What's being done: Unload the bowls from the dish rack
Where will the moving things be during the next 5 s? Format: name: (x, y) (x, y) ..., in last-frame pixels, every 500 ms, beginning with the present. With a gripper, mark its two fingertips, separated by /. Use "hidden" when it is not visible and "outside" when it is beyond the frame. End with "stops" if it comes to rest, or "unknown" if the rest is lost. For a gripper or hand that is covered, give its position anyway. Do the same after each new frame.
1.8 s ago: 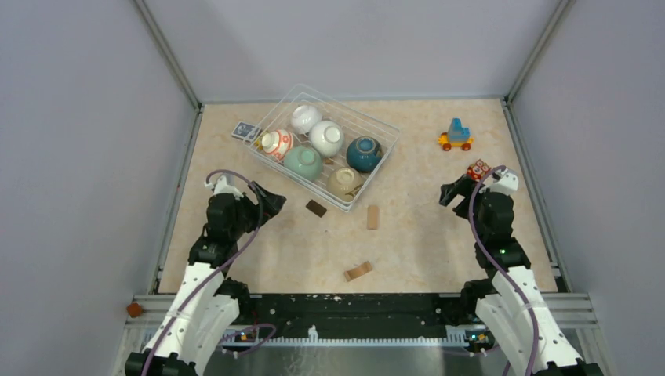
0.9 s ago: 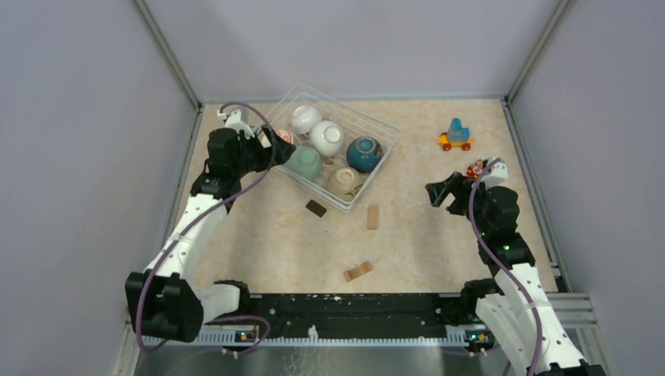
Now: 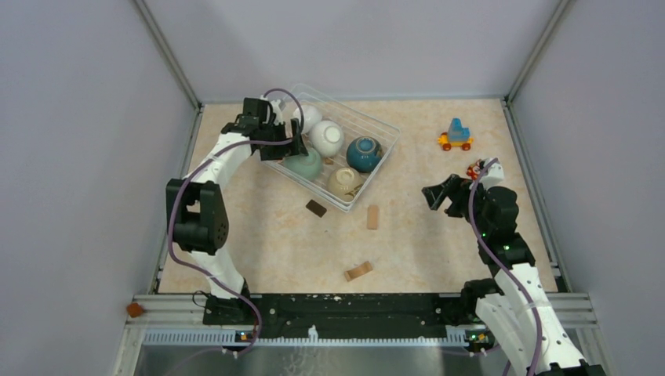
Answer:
pale green bowl: (302, 163) (302, 163) (304, 164) (310, 165) (316, 166) (319, 166) (319, 167) (317, 169) (309, 160) hidden (217, 186)
robot's left gripper: (284, 158)/(307, 154) (286, 159)/(309, 156) (286, 159)/(310, 155) (300, 161)/(320, 155) (309, 162)/(321, 157) (316, 166)/(323, 162) (317, 165)/(325, 160) (325, 167)/(328, 166) (325, 158)/(325, 158) (284, 140)/(284, 140) (231, 163)/(231, 163)

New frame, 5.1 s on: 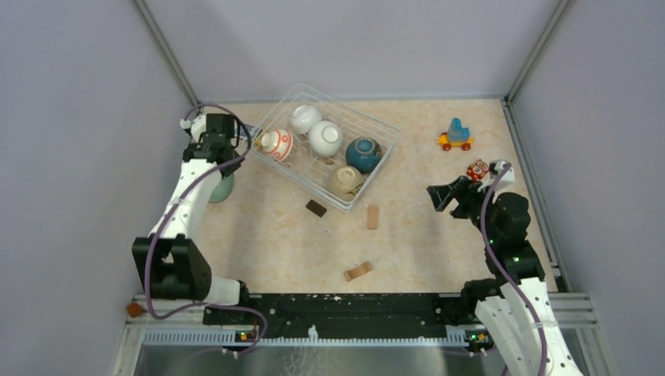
pale green bowl: (217, 186) (212, 177) (216, 175) (220, 170) stops
robot's left gripper: (230, 168)/(230, 168) (219, 161)/(219, 161) (223, 163)/(223, 163) (217, 165)/(227, 155) (213, 151)/(235, 134) (259, 135)/(289, 138) (266, 142)/(294, 149) (269, 138)/(296, 145) (268, 141)/(294, 148) (268, 142)/(289, 147) (265, 139)/(289, 144)
robot's right gripper: (429, 186)/(452, 189) (430, 190)/(452, 192) (431, 191)/(453, 194) (431, 192)/(453, 195) (430, 192)/(452, 196) (429, 191)/(450, 195) (413, 195)/(433, 196) (397, 201)/(418, 200) (400, 198)/(421, 197) stops

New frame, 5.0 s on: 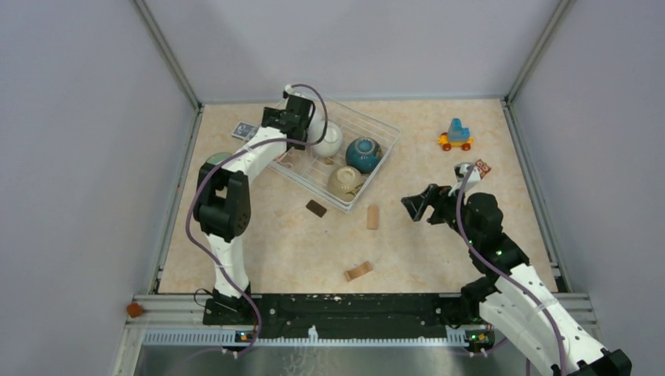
orange patterned bowl: (277, 144) (277, 145) (276, 145) (276, 145) (275, 140) (279, 129) (301, 118) (334, 136) (365, 149) (378, 157) (403, 154)
robot's left gripper: (264, 138)/(290, 143) (263, 137)/(289, 142) (265, 142)/(290, 148) (265, 141)/(285, 146) (264, 133)/(285, 137) (269, 128)/(291, 131) (286, 120)/(309, 121) (321, 136)/(337, 135) (350, 149)/(359, 147) (357, 150)/(367, 152) (331, 152)/(353, 153)
robot's right gripper: (403, 198)/(425, 196) (403, 196)/(424, 195) (394, 202)/(415, 199) (403, 195)/(424, 192) (430, 187)/(454, 195) (420, 191)/(444, 193) (387, 196)/(405, 191) (374, 172)/(389, 169) (373, 160)/(386, 161) (383, 159)/(383, 159) (427, 162)/(428, 162)

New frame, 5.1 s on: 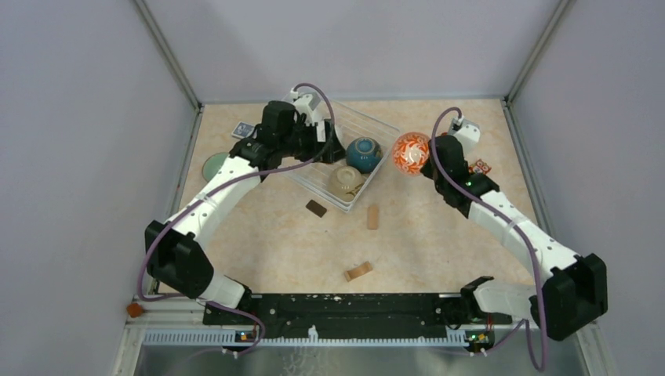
orange patterned bowl: (412, 153) (418, 157) (419, 157) (418, 158) (421, 158) stops
robot's left gripper: (323, 153)/(347, 154) (304, 150)/(331, 153) (289, 150)/(318, 151) (285, 154)/(315, 156) (283, 154)/(312, 156) (283, 156)/(313, 158) (287, 171)/(314, 166) (294, 181)/(318, 174) (302, 168)/(328, 162) (304, 137)/(328, 134) (308, 136)/(330, 133)
robot's right gripper: (431, 160)/(432, 160) (437, 165)/(438, 166) (435, 166)/(436, 167) (434, 168)/(435, 169) (428, 154)/(439, 160) (427, 145)/(446, 153) (421, 171)/(440, 175) (413, 179)/(435, 183) (413, 177)/(435, 182) (412, 166)/(435, 168) (410, 162)/(432, 164)

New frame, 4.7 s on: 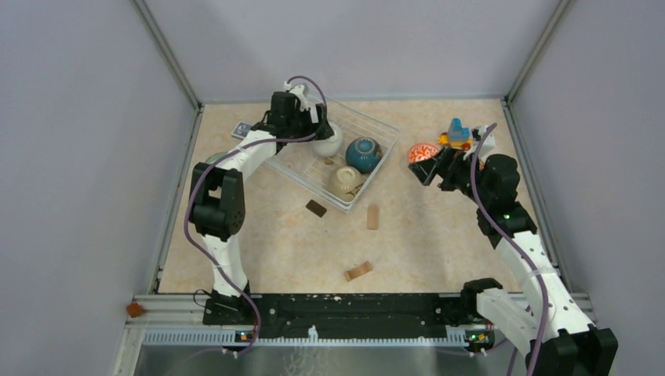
large off-white bowl: (326, 138) (326, 138) (326, 138) (333, 138) (341, 139) (346, 137) (349, 134) (348, 136) (349, 132) (340, 117) (276, 156)
robot's left gripper: (310, 136)/(333, 133) (309, 133)/(331, 131) (310, 139)/(331, 135) (316, 138)/(335, 132) (330, 137)/(343, 132) (338, 137)/(348, 133) (344, 142)/(357, 138) (352, 134)/(357, 133) (359, 131)/(360, 131) (351, 113)/(351, 113) (293, 145)/(293, 145)
robot's right gripper: (411, 164)/(433, 166) (409, 161)/(432, 162) (409, 158)/(431, 159) (405, 156)/(427, 159) (405, 155)/(426, 158) (405, 155)/(426, 158) (405, 155)/(426, 157) (407, 154)/(429, 155) (409, 154)/(432, 154) (417, 153)/(442, 155) (436, 152)/(464, 161)

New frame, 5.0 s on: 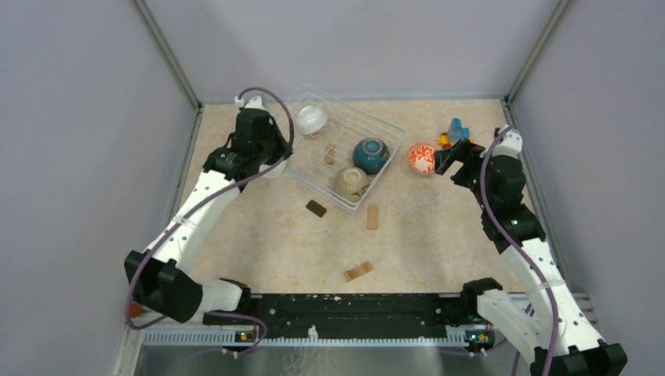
large off-white bowl: (270, 160) (241, 197) (235, 207) stops
robot's left gripper: (290, 148)/(290, 148) (260, 185)/(260, 185) (251, 202)/(251, 202) (241, 202)/(254, 191) (249, 176)/(277, 167) (283, 131)/(311, 138) (297, 110)/(322, 122) (301, 112)/(323, 127) (297, 113)/(318, 129) (298, 104)/(319, 117) (297, 102)/(317, 115)
robot's right gripper: (437, 152)/(465, 161) (446, 150)/(473, 163) (445, 153)/(472, 166) (443, 155)/(471, 167) (429, 159)/(456, 164) stops

